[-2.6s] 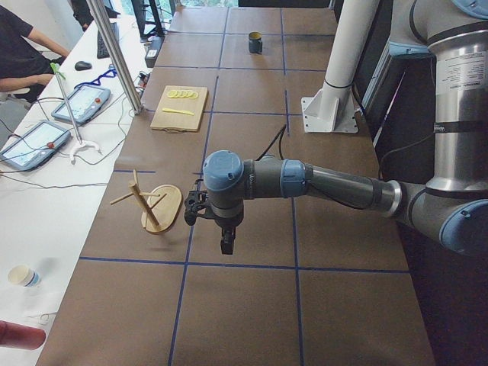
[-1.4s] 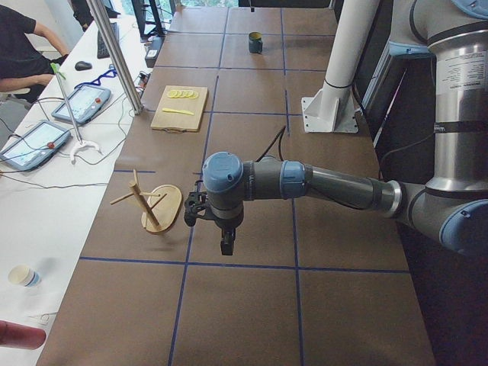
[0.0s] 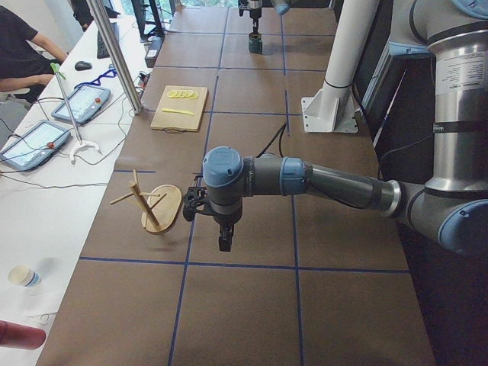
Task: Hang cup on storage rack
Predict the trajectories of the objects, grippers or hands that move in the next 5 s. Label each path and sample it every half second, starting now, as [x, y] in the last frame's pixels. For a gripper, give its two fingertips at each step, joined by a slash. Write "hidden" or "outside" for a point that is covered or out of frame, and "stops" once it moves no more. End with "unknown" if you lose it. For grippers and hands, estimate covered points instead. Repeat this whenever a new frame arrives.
dark teal cup: [255, 43] [251, 47] [245, 57] [237, 85] [232, 102] [230, 106] stops
robot's left gripper: [227, 247]/[231, 219] [226, 246]/[230, 218] [224, 242]/[230, 214] [219, 238]/[227, 211] [219, 237]/[226, 210] [216, 230]/[226, 205] [207, 187]/[221, 167] [213, 131]/[227, 120] [220, 111]/[235, 103] [222, 113]/[236, 105] [232, 114]/[246, 106]
robot's right gripper: [256, 38]/[256, 34] [254, 37]/[254, 36] [245, 52]/[245, 51] [238, 78]/[238, 78] [232, 97]/[232, 96] [233, 100]/[233, 99] [229, 80]/[232, 74] [225, 47]/[230, 42] [222, 40]/[227, 35] stops

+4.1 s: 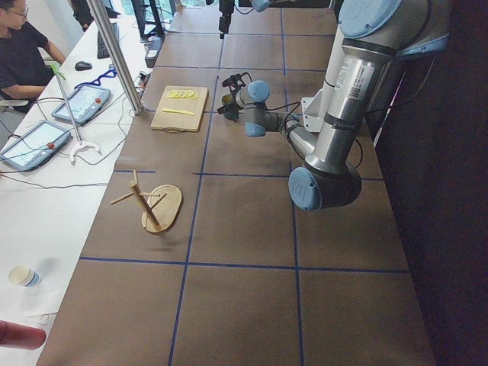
dark teal cup: [230, 106] [230, 106] [230, 106] [230, 106] [230, 106] [230, 106] [230, 106] [227, 103] [218, 101] [192, 104] [170, 113]
robot's left gripper: [220, 111]/[235, 103] [224, 113]/[238, 105] [233, 115]/[247, 107] [231, 116]/[245, 108] [231, 117]/[243, 110] [232, 117]/[240, 112] [232, 117]/[238, 114] [233, 115]/[236, 113] [225, 112]/[228, 109] [206, 112]/[208, 108] [184, 118]/[184, 113]

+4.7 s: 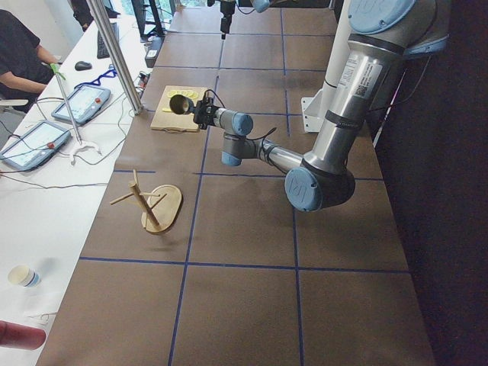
dark teal cup: [181, 104] [161, 119] [141, 133] [135, 142] [134, 149] [134, 157] [135, 165] [136, 172] [135, 177] stops
robot's left gripper: [195, 113]/[196, 109] [177, 120]/[176, 115] [154, 128]/[150, 125] [149, 136]/[145, 134] [146, 140]/[142, 139] [148, 151]/[143, 149] [149, 160]/[145, 158] [150, 166]/[145, 165] [152, 172]/[146, 171] [162, 171]/[144, 166] [176, 177]/[163, 164]

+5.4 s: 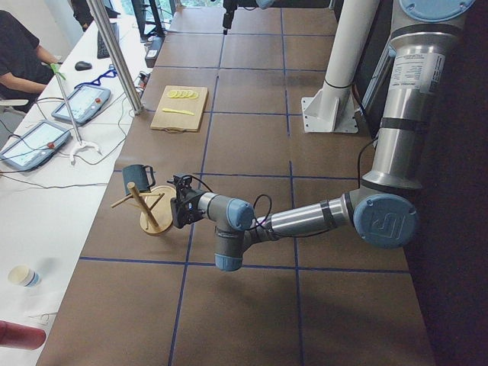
robot's left gripper: [173, 206]/[169, 182] [154, 248]/[162, 222] [157, 253]/[167, 229] [191, 240]/[200, 216] [237, 244]/[238, 217] [240, 253]/[241, 225] [235, 260]/[238, 232] [237, 272]/[239, 244] [242, 273]/[243, 244] stops
robot's right gripper: [226, 34]/[229, 28] [228, 26]/[230, 19] [237, 14]/[237, 6] [243, 9]/[242, 2] [247, 8]/[246, 1] stops

